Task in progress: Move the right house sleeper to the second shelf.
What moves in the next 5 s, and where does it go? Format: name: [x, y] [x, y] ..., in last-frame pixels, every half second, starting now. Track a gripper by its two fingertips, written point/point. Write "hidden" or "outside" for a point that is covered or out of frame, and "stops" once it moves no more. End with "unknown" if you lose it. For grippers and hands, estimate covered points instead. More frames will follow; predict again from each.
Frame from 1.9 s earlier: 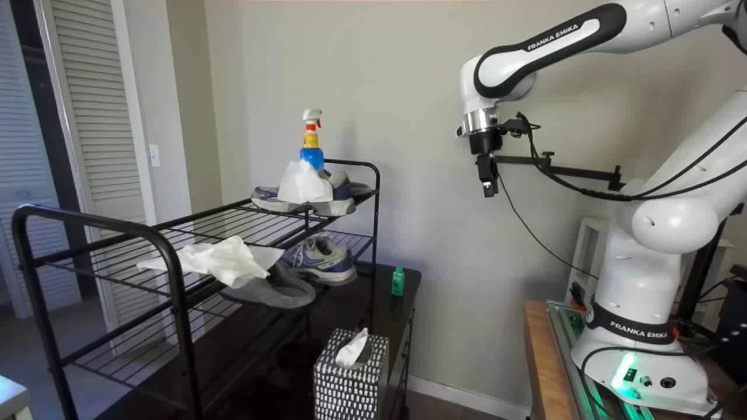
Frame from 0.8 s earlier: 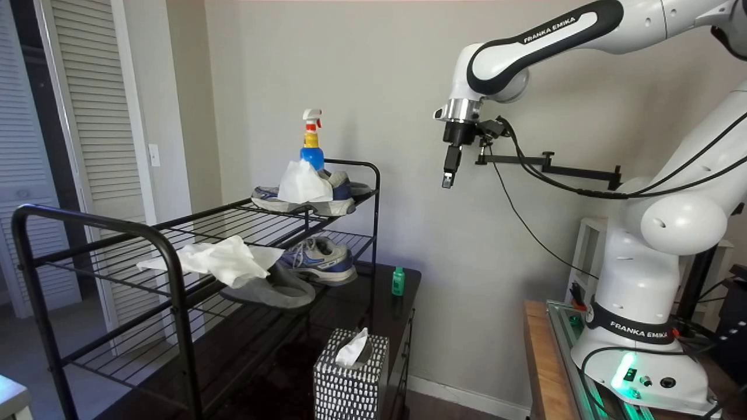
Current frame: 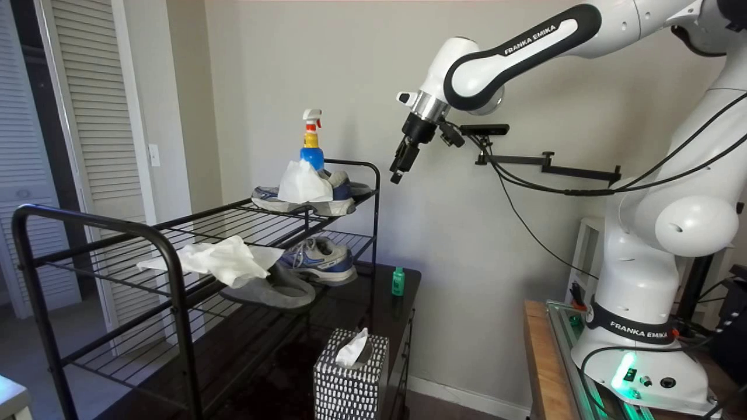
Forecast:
gray house slipper: [334, 186] [334, 186] [334, 186] [334, 186] [334, 186] [334, 186] [348, 179] [380, 174] [416, 180] [430, 194] [431, 197]
gripper: [393, 172]/[394, 182] [375, 176]/[375, 190] [364, 170]/[363, 185] [345, 173]/[342, 186] [333, 176]/[328, 186] [326, 181]/[323, 185] [335, 177]/[334, 177] [380, 163]/[380, 163] [416, 172]/[417, 172] [431, 189]/[432, 189] [432, 189]/[432, 189]

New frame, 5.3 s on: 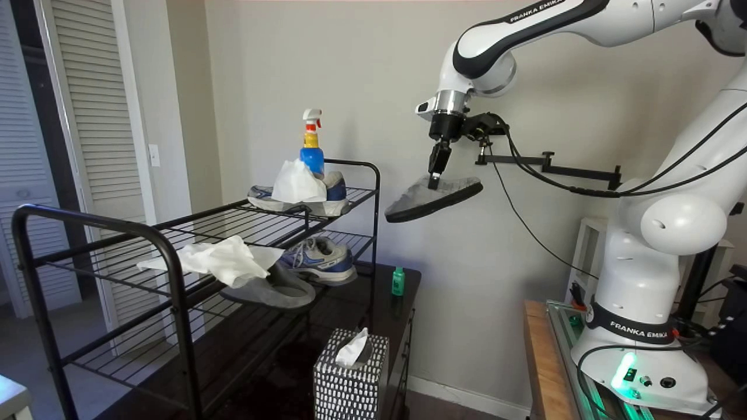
gray house slipper: [432, 198] [430, 200] [423, 206] [417, 216] [418, 224] [414, 226] [407, 230] [403, 234] [395, 234] [387, 233] [388, 235]
gripper: [432, 189]/[432, 189] [432, 190]/[432, 190] [420, 200]/[421, 200] [414, 209]/[414, 210] [415, 218]/[414, 219] [411, 220]/[411, 221] [402, 227]/[402, 228] [402, 230]/[401, 231] [396, 216]/[395, 216] [381, 226]/[380, 227] [383, 237]/[382, 238]

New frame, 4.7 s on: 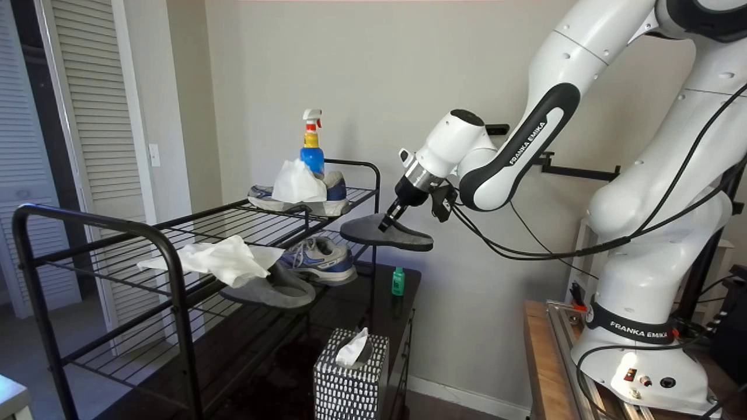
gray house slipper: [384, 233] [389, 236] [395, 238] [395, 242] [391, 244] [383, 238] [371, 238] [359, 242] [347, 240] [339, 238] [341, 241]
gripper: [381, 229]/[380, 229] [382, 239]/[382, 240] [391, 237]/[391, 238] [389, 236]/[388, 237] [387, 239]/[386, 240] [379, 232]/[378, 233] [366, 230]/[365, 231] [357, 239]/[356, 240] [339, 235]/[338, 235] [336, 230]/[332, 233] [340, 229]/[328, 237]

